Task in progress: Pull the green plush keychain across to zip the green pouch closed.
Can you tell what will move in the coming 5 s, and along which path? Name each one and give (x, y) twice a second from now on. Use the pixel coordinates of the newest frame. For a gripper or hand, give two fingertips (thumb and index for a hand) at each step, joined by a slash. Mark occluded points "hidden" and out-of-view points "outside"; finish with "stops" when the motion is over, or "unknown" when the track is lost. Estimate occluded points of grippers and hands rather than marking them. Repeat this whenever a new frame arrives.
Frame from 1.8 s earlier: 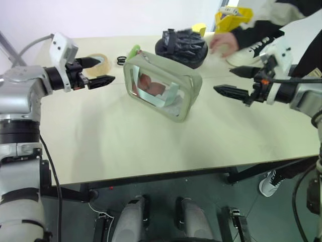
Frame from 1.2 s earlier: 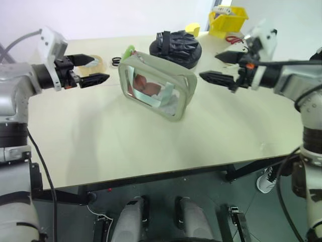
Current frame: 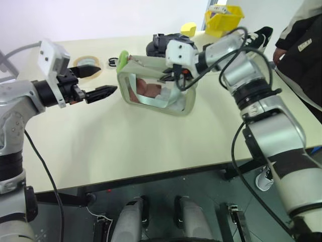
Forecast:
green pouch with clear window: (157, 85) (165, 87) (166, 87) (167, 88) (166, 87) (166, 88) (164, 91) (164, 93) (165, 95) stops
green plush keychain: (122, 61) (127, 67) (128, 66) (128, 67) (128, 66) (128, 67) (123, 77) (122, 79) (123, 79) stops
left gripper: (101, 69)/(118, 87) (112, 70)/(128, 89) (116, 67)/(131, 85) (115, 72)/(130, 90) (112, 70)/(128, 88) (112, 68)/(128, 87) (109, 68)/(125, 86) (104, 73)/(120, 90) (99, 79)/(115, 96) (99, 82)/(114, 98) (108, 72)/(124, 86)
right gripper: (162, 72)/(159, 79) (175, 76)/(175, 92) (166, 65)/(164, 82) (152, 74)/(152, 79) (151, 74)/(149, 77) (157, 75)/(155, 82) (157, 85)/(156, 93) (164, 85)/(163, 97) (174, 82)/(172, 99) (182, 82)/(181, 98) (184, 87)/(183, 91)
human hand: (277, 58)/(275, 65) (288, 66)/(287, 73) (302, 78)/(302, 86) (294, 76)/(292, 84) (280, 65)/(278, 73) (284, 72)/(283, 80) (293, 76)/(292, 83) (295, 76)/(294, 84) (295, 77)/(294, 84) (295, 77)/(295, 85) (290, 69)/(289, 77)

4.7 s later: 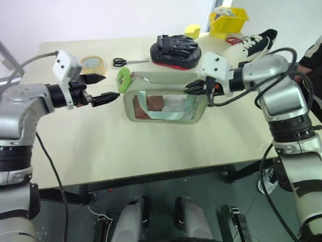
green plush keychain: (124, 80) (125, 77) (126, 76) (125, 76) (126, 76) (130, 71) (136, 59) (154, 69) (157, 73) stops
left gripper: (106, 78)/(120, 94) (110, 69)/(126, 81) (121, 75)/(129, 83) (119, 70)/(121, 73) (119, 71)/(127, 79) (126, 72)/(132, 79) (133, 64)/(135, 67) (139, 63)/(148, 80) (128, 79)/(138, 97) (130, 88)/(133, 93) (132, 90)/(133, 92)
right gripper: (185, 86)/(184, 91) (184, 87)/(183, 91) (184, 87)/(183, 91) (185, 86)/(183, 91) (185, 86)/(183, 91) (185, 86)/(183, 91) (185, 86)/(183, 90) (185, 85)/(183, 90) (185, 85)/(183, 90) (185, 85)/(183, 90) (178, 66)/(172, 80)
human hand: (296, 77)/(295, 85) (286, 64)/(284, 71) (291, 72)/(289, 79) (293, 77)/(291, 84) (287, 67)/(286, 75) (289, 70)/(288, 78) (290, 76)/(289, 84) (286, 67)/(285, 75) (291, 75)/(289, 82) (291, 76)/(290, 84) (289, 73)/(287, 81)

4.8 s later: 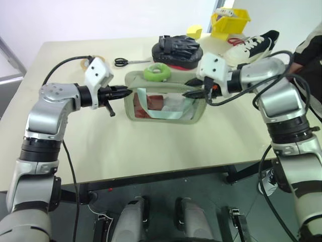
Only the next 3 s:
green pouch with clear window: (166, 97) (168, 96) (169, 96) (169, 96) (172, 97) (172, 98) (167, 98)
green plush keychain: (157, 73) (158, 72) (172, 65) (186, 58) (215, 79) (219, 105) (209, 109)
right gripper: (184, 84)/(182, 95) (169, 39)/(157, 57) (178, 48)/(171, 58) (187, 56)/(185, 58) (211, 77)/(211, 79) (214, 103)/(213, 105) (206, 106)/(205, 109)
human hand: (288, 73)/(287, 81) (290, 73)/(288, 81) (291, 69)/(290, 77) (292, 66)/(291, 73) outside (289, 76)/(288, 84) (284, 75)/(283, 83)

